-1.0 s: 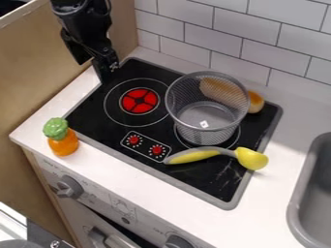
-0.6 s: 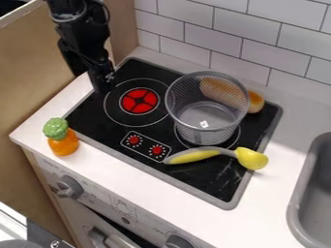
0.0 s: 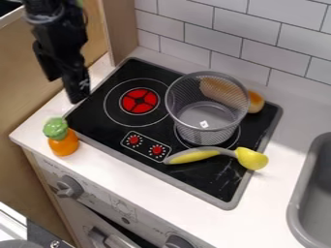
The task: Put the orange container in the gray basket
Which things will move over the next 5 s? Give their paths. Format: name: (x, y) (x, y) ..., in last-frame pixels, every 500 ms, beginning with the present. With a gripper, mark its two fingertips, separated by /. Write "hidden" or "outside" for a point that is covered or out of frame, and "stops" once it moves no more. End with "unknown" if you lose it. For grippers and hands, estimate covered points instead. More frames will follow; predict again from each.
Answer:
orange container with green top: (61, 138) (61, 138) (61, 138) (61, 138) (61, 138) (60, 138) (54, 138) (47, 134) (57, 110) (100, 92) (152, 78)
black robot gripper: (74, 103)/(51, 80) (64, 120)/(42, 96) (61, 122)/(36, 97) (69, 129)/(40, 101) (63, 139)/(37, 112) (60, 155)/(36, 127) (63, 156)/(42, 130) (58, 151)/(40, 131) (71, 125)/(48, 109) (118, 103)/(90, 92) (171, 87)/(131, 79)

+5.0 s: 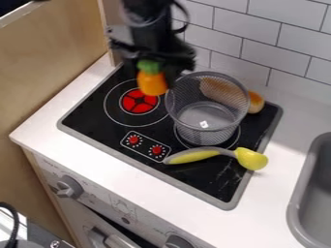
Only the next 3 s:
orange container with green top: (152, 78) (186, 67) (208, 99) (216, 119) stops
black robot gripper: (171, 87)/(131, 79) (200, 71)/(163, 62) (206, 78)/(165, 66) (206, 86)/(162, 72) (193, 109)/(148, 93) (177, 136)/(130, 118) (168, 152)/(120, 133)

